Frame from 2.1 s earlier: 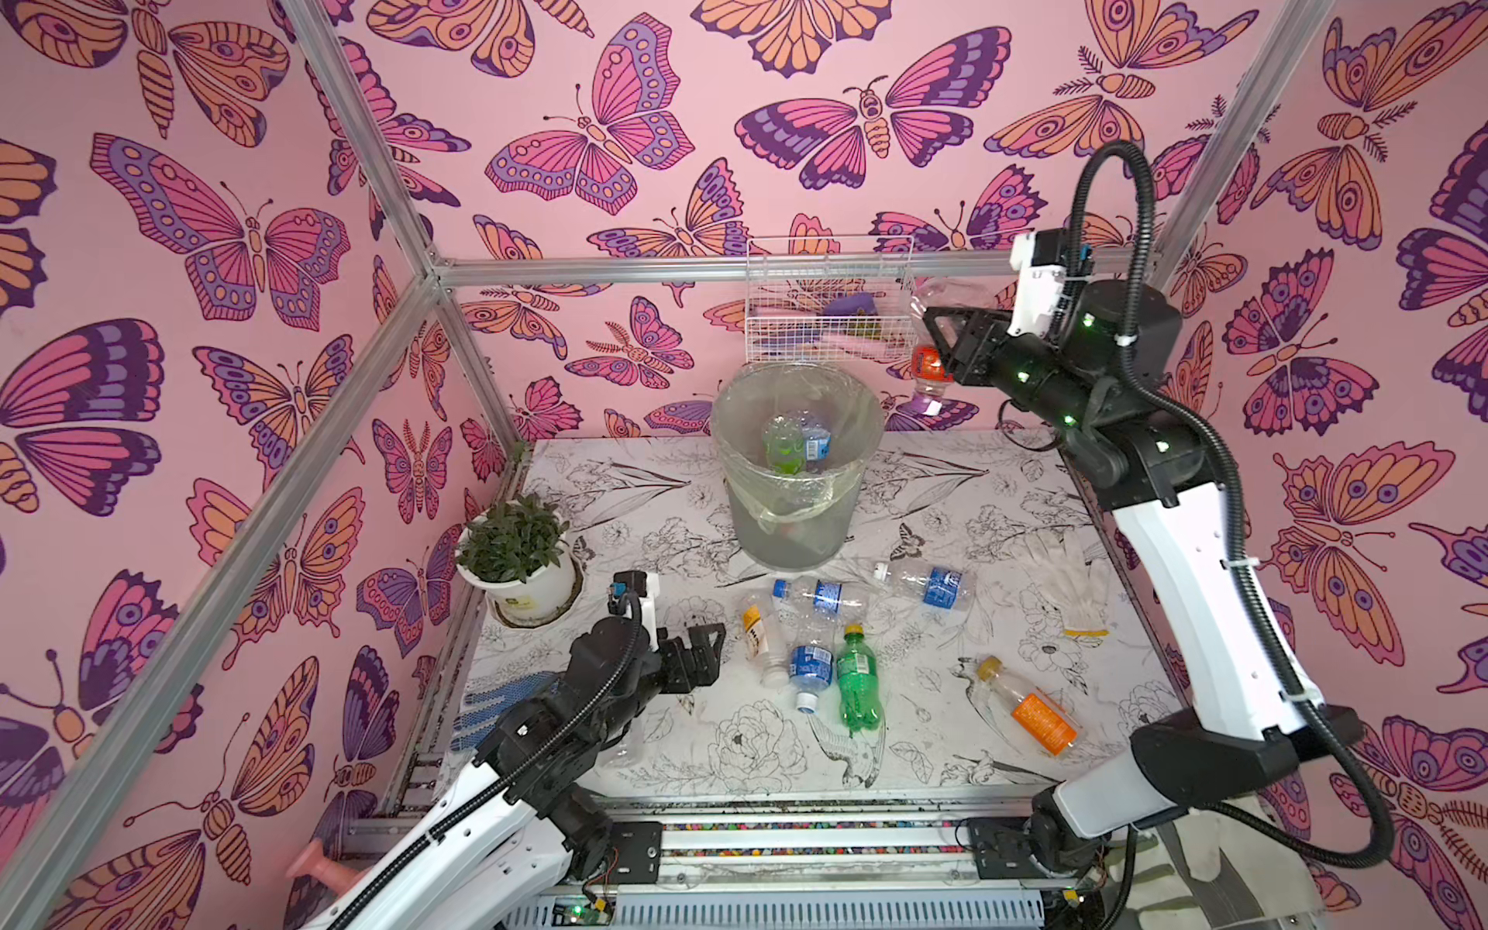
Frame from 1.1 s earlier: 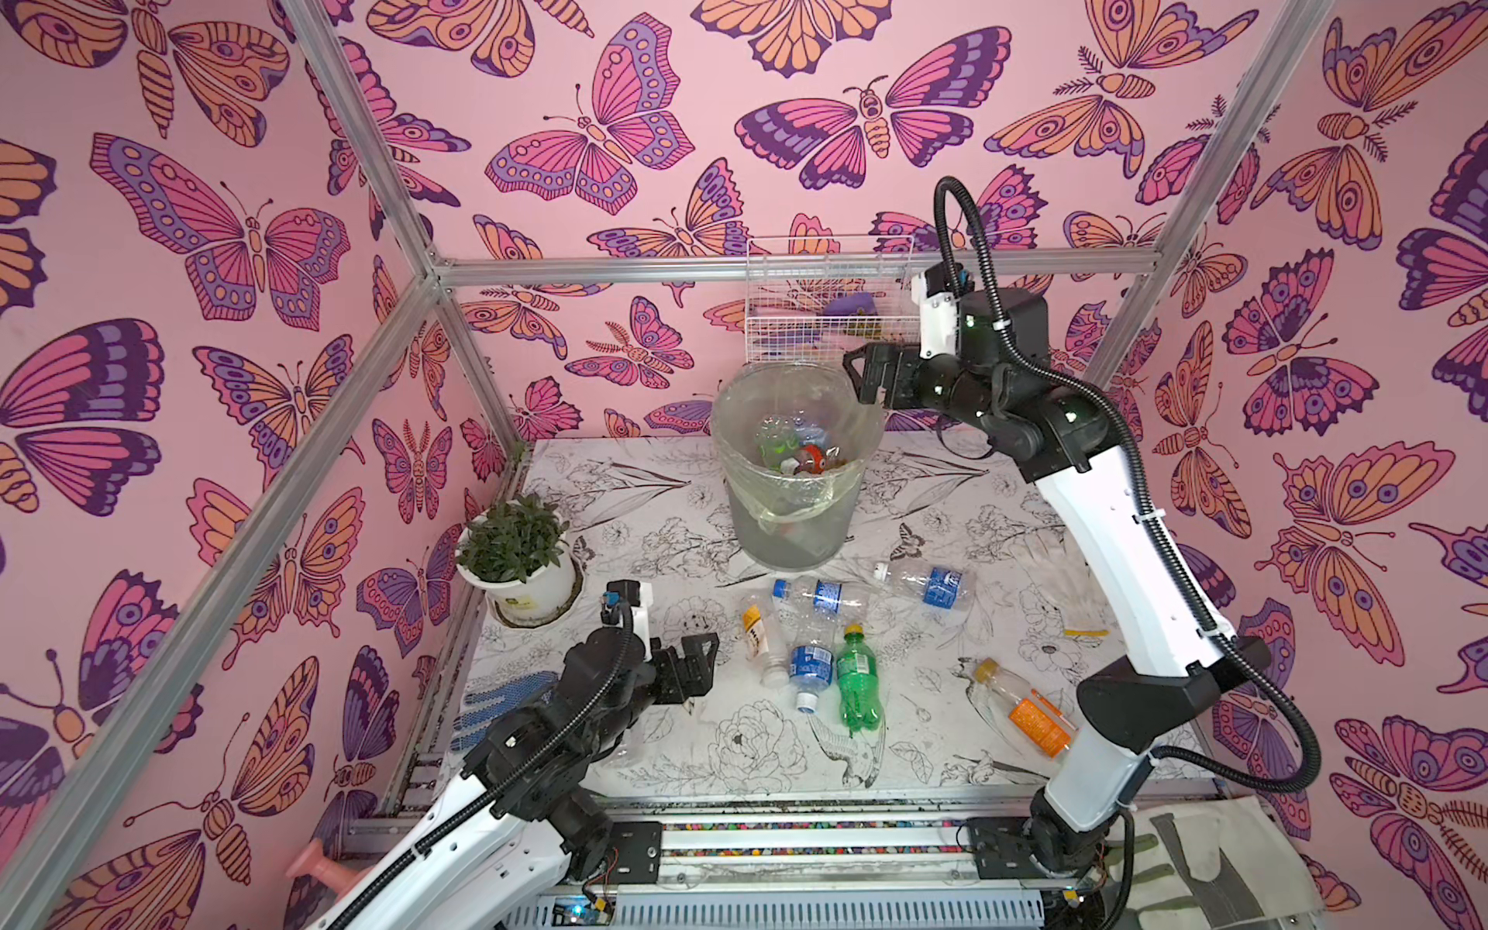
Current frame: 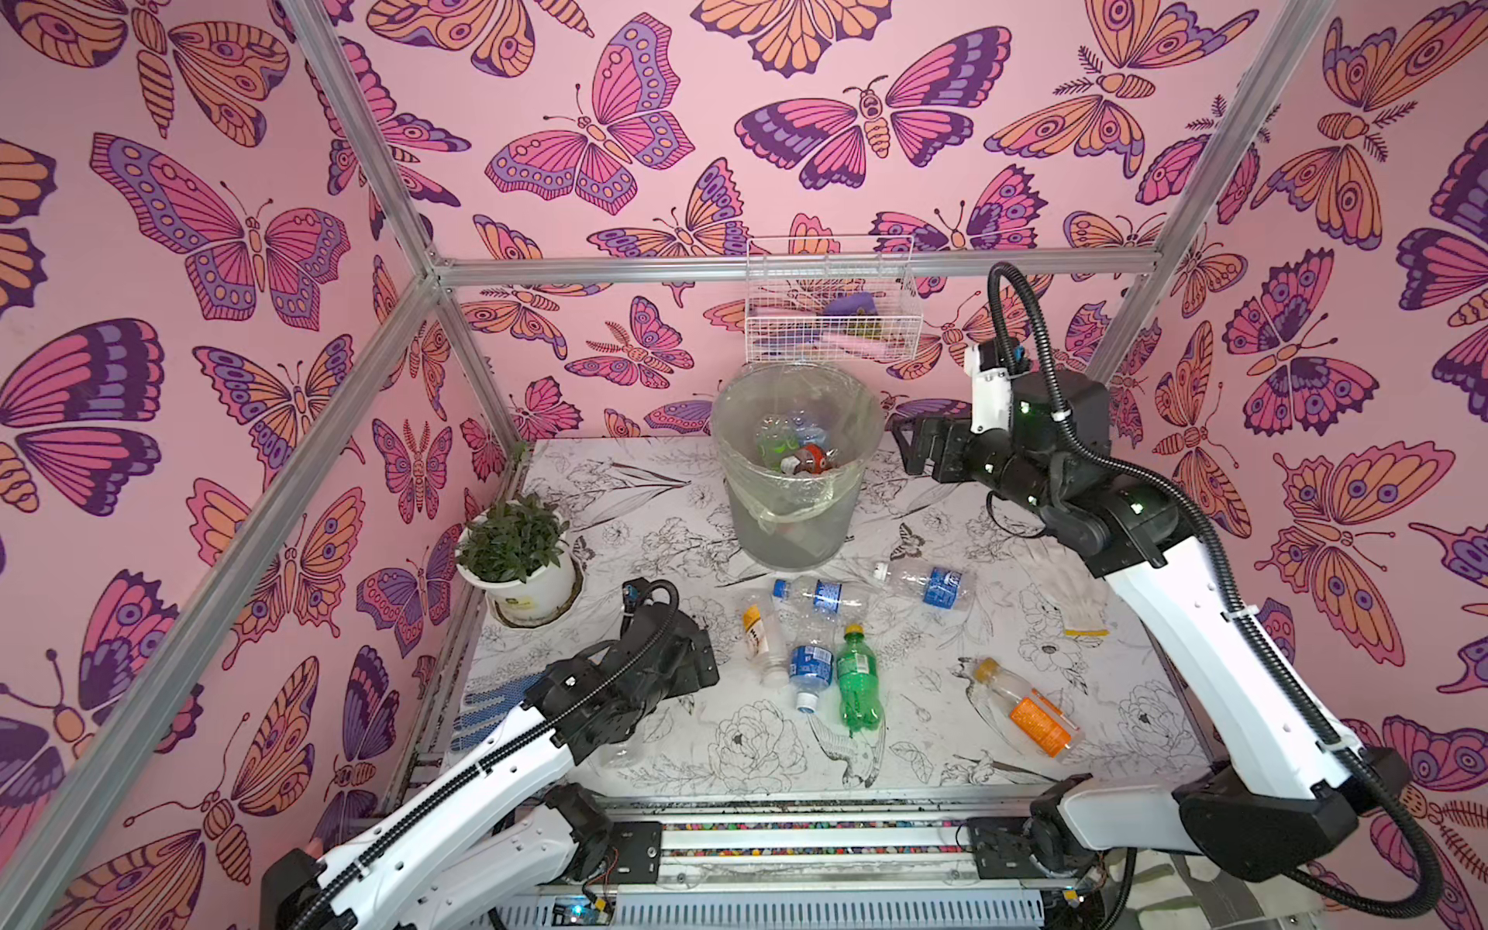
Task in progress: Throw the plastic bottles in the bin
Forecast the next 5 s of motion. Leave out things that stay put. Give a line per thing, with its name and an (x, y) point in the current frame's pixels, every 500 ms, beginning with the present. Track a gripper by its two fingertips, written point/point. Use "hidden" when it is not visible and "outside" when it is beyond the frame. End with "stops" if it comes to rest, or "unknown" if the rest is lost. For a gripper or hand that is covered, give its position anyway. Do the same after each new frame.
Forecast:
clear bottle with blue label: hidden hidden (631, 723) (639, 715) (643, 708) (644, 664) (648, 606) (673, 541) (709, 468) (735, 412) (772, 393)
robot's left gripper: (648, 662)/(709, 647) (586, 700)/(646, 664) (598, 724)/(653, 687) (616, 721)/(653, 695) (636, 700)/(642, 695) (635, 681)/(648, 673) (642, 622)/(658, 616) (665, 561)/(684, 559) (699, 481)/(720, 485) (720, 427)/(742, 432) (746, 402)/(769, 409)
robot's right gripper: (894, 425)/(959, 423) (908, 475)/(972, 476) (904, 503)/(966, 507) (908, 556)/(968, 562) (912, 563)/(972, 571) (913, 570)/(972, 579) (911, 604)/(968, 616) (901, 624)/(955, 639) (895, 633)/(946, 651) stops

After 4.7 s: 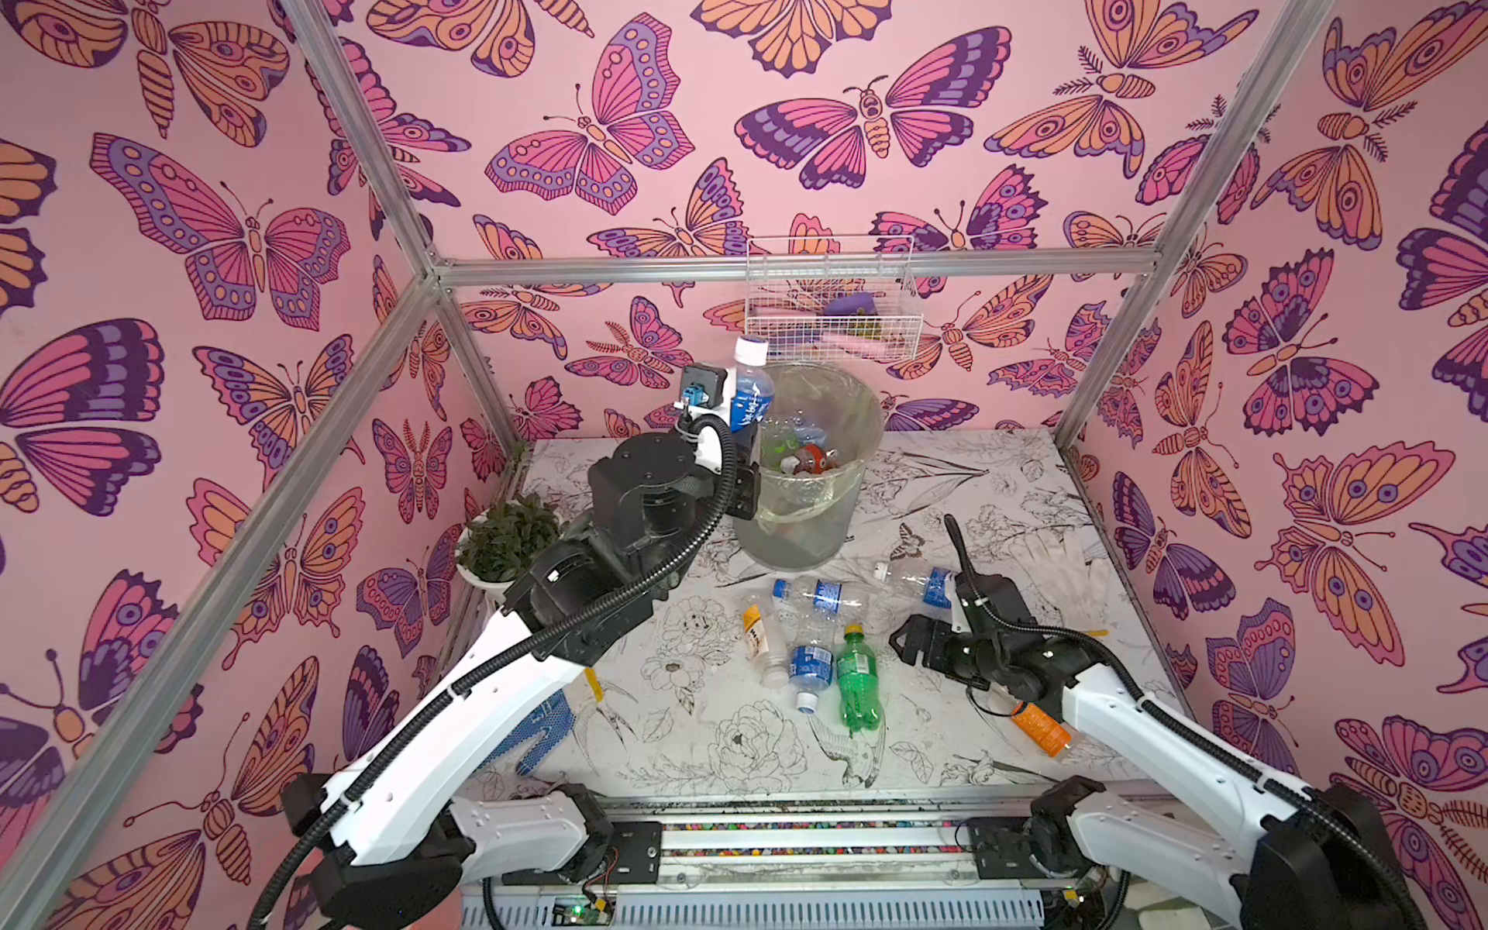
clear bottle with blue label: (746, 402) (790, 387) (806, 375) (791, 426) (784, 458) (788, 449) stops
green bottle with yellow cap: (858, 679) (858, 679) (858, 679) (858, 679) (858, 679) (858, 679) (858, 679) (868, 656) (881, 627) (914, 567) (965, 492)
robot's left gripper: (732, 419)/(755, 425) (769, 398)/(791, 404) (792, 385)/(811, 391) (759, 385)/(827, 398) (749, 374)/(821, 387) (741, 415)/(811, 429) (665, 522)/(736, 528) (634, 612)/(700, 608) (631, 634)/(696, 626) stops
robot's right gripper: (891, 640)/(940, 658) (889, 640)/(937, 659) (890, 638)/(938, 657) (892, 637)/(939, 656) (892, 638)/(939, 658) (891, 639)/(938, 658) (859, 659)/(906, 667) (836, 674)/(881, 673) (856, 674)/(867, 673) (906, 570)/(925, 567) (950, 493)/(974, 486)

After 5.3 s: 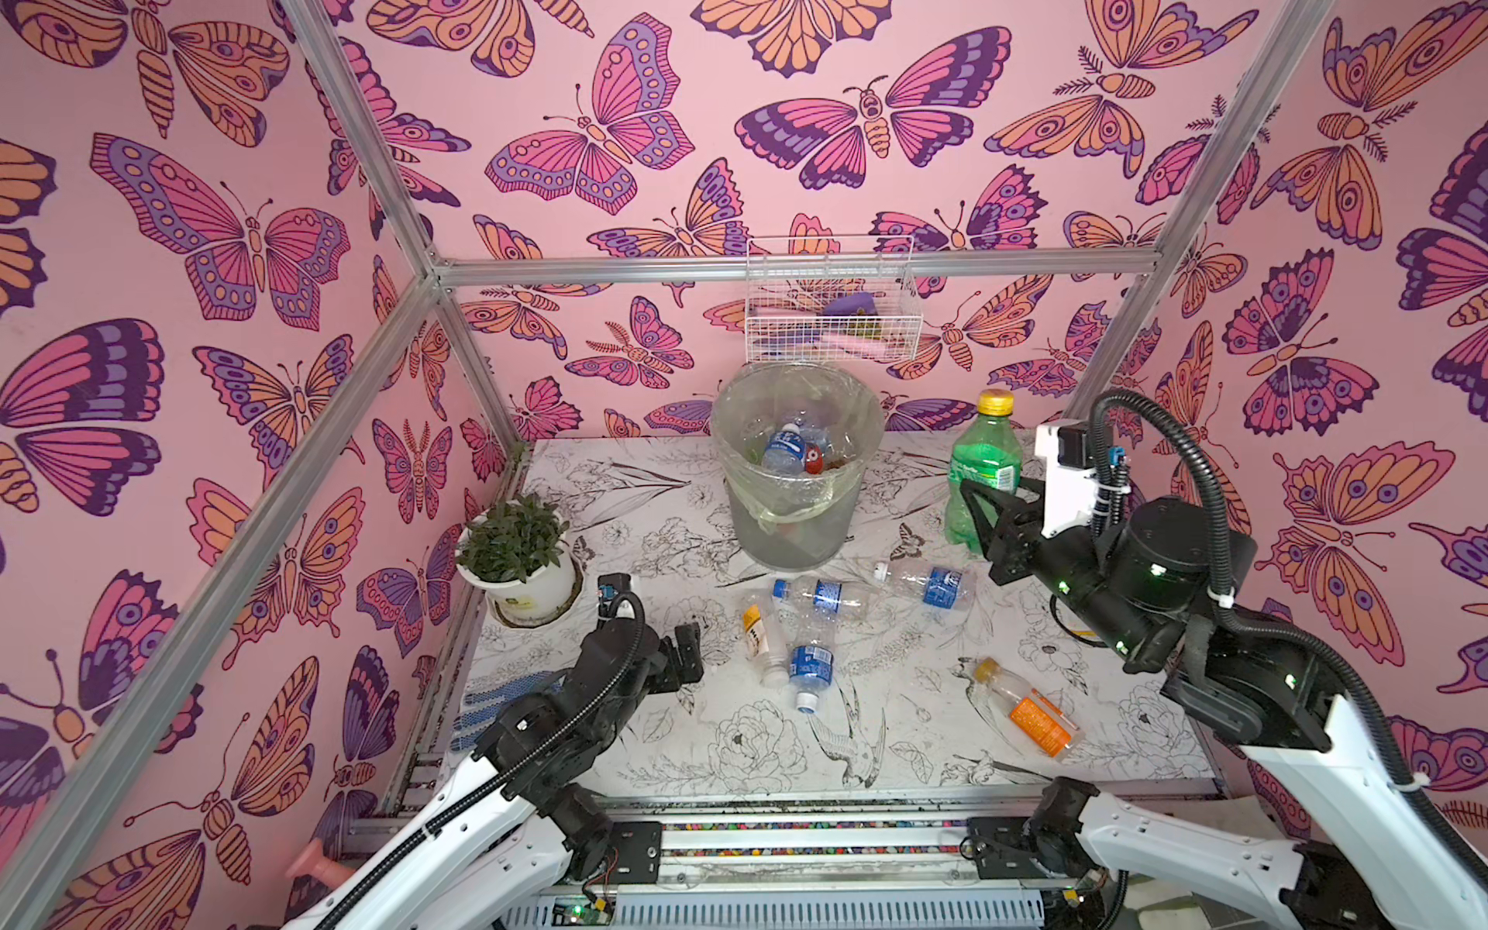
green bottle with yellow cap: (983, 474) (1023, 467) (1039, 453) (1046, 448) (1030, 433) (1004, 414) (942, 387) (824, 422) (805, 437) (814, 443) (816, 444)
robot's right gripper: (963, 483)/(987, 476) (998, 474)/(1024, 468) (1014, 464)/(1040, 457) (1048, 461)/(1075, 456) (1006, 446)/(1033, 440) (992, 426)/(1019, 420) (944, 406)/(971, 398) (803, 389)/(860, 375) (837, 402)/(899, 386) (851, 436)/(914, 420) (883, 463)/(949, 449)

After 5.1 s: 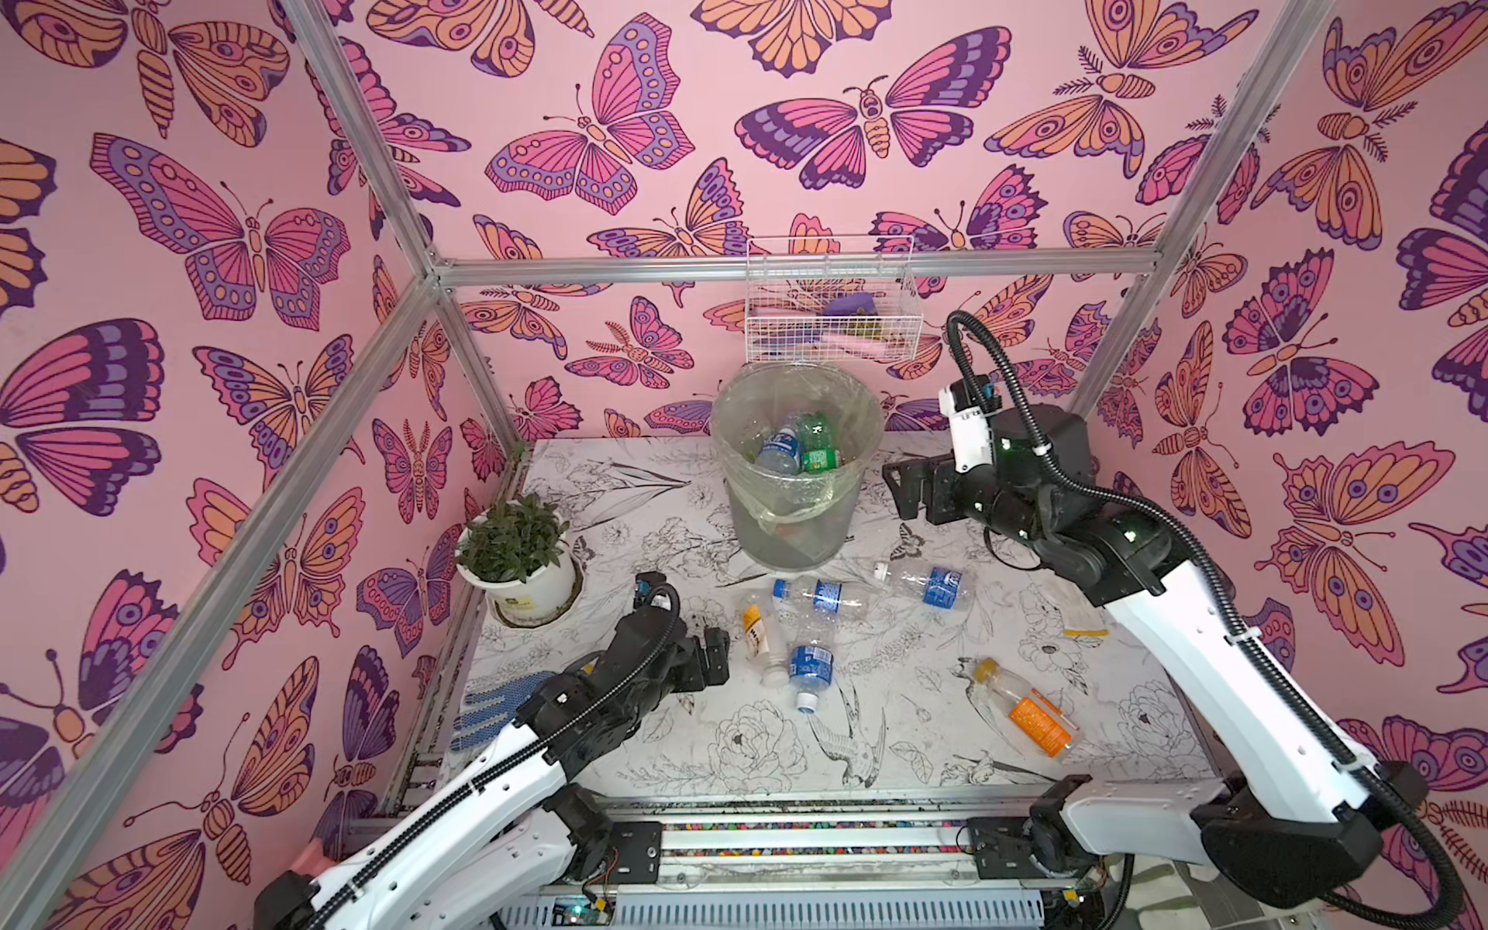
robot's left gripper: (665, 642)/(727, 637) (686, 642)/(745, 636) (711, 645)/(769, 640) (731, 647)/(786, 642) (742, 645)/(795, 639) (744, 648)/(793, 642) (755, 639)/(780, 635) (752, 638)/(775, 633) (735, 643)/(771, 634) (741, 635)/(769, 627) (727, 635)/(753, 628)
robot's right gripper: (884, 470)/(949, 457) (893, 497)/(957, 489) (911, 518)/(975, 516) (916, 548)/(979, 547) (920, 569)/(982, 570) (920, 574)/(982, 577) stops

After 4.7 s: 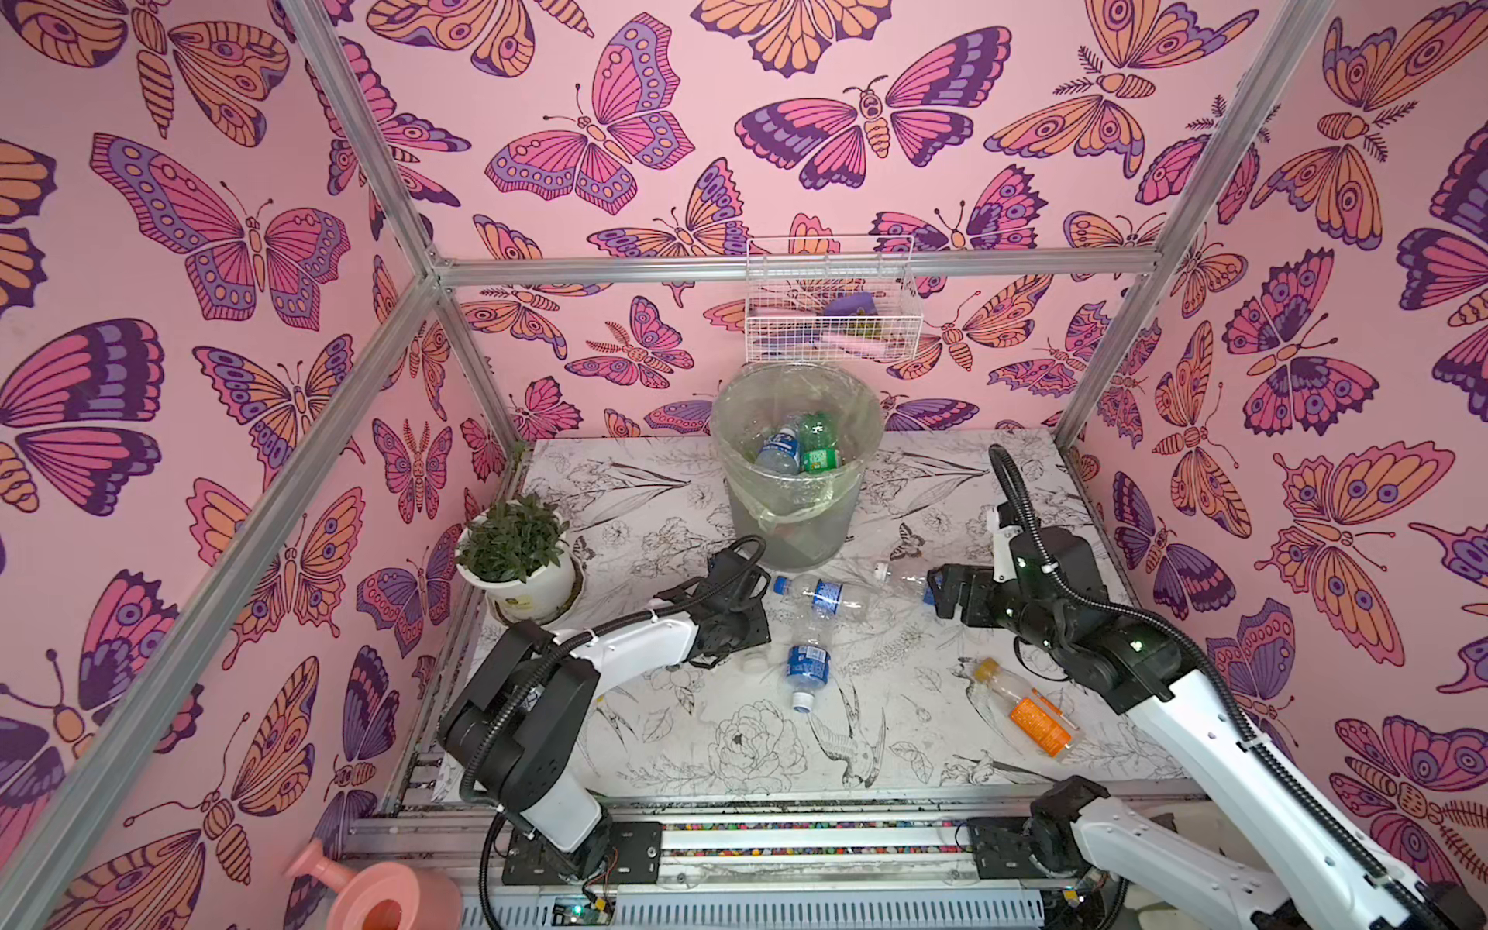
clear bottle with orange cap: hidden hidden (677, 484) (684, 450) (724, 405) (781, 393) (800, 430) (807, 444) stops
robot's left gripper: (741, 635)/(767, 627) (720, 618)/(745, 612) (677, 523)/(706, 522) (675, 476)/(706, 479) (707, 406)/(739, 411) (752, 424)/(813, 434) (709, 371)/(785, 384) (707, 419)/(780, 434) (706, 506)/(773, 520) (687, 544)/(753, 553) (681, 551)/(747, 558)
robot's right gripper: (929, 575)/(991, 579) (929, 575)/(991, 579) (932, 577)/(994, 582) (933, 578)/(995, 583) (934, 578)/(996, 583) (942, 584)/(1005, 590) (940, 585)/(1003, 590) (936, 588)/(999, 594) (949, 629)/(1016, 632) (986, 650)/(1054, 667) (1020, 670)/(1072, 722)

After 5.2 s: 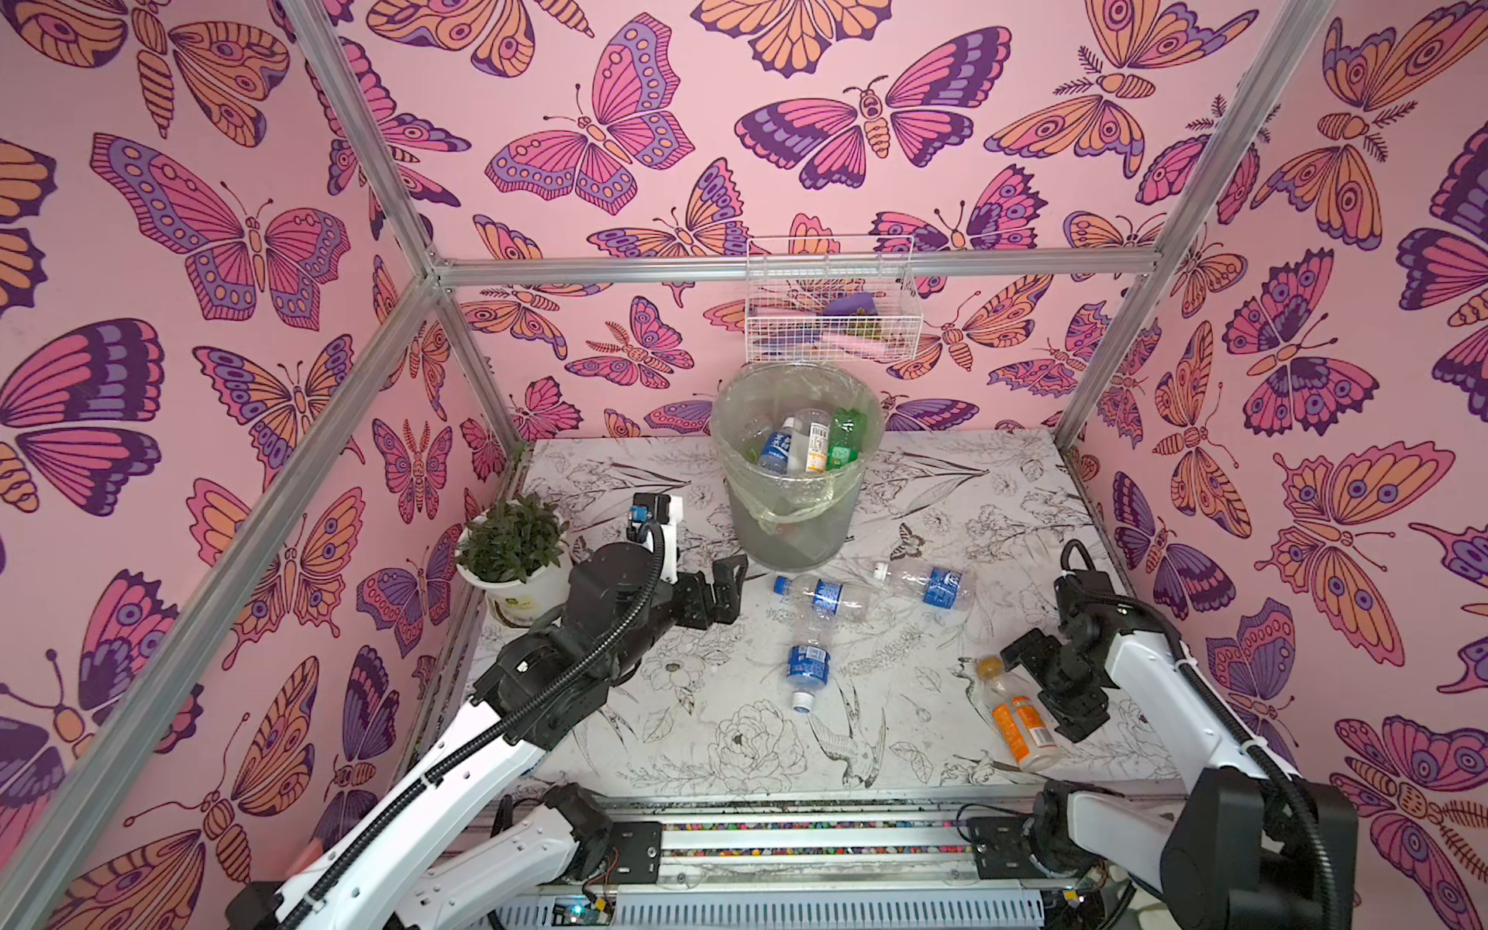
bottle with orange label: (1016, 714) (978, 721) (957, 739) (949, 763) (950, 748) (923, 664) stops
robot's left gripper: (680, 552)/(746, 560) (677, 556)/(743, 562) (673, 561)/(739, 566) (667, 564)/(734, 568) (664, 564)/(731, 567) (661, 565)/(728, 567) (657, 569)/(724, 571) stops
robot's right gripper: (1009, 671)/(1054, 728) (982, 665)/(1017, 724) (936, 672)/(995, 705) (923, 733)/(981, 746) (934, 739)/(963, 747) (904, 638)/(934, 644) (899, 632)/(933, 635) (896, 613)/(949, 621) (908, 656)/(961, 662) (910, 663)/(946, 667) (923, 663)/(937, 664)

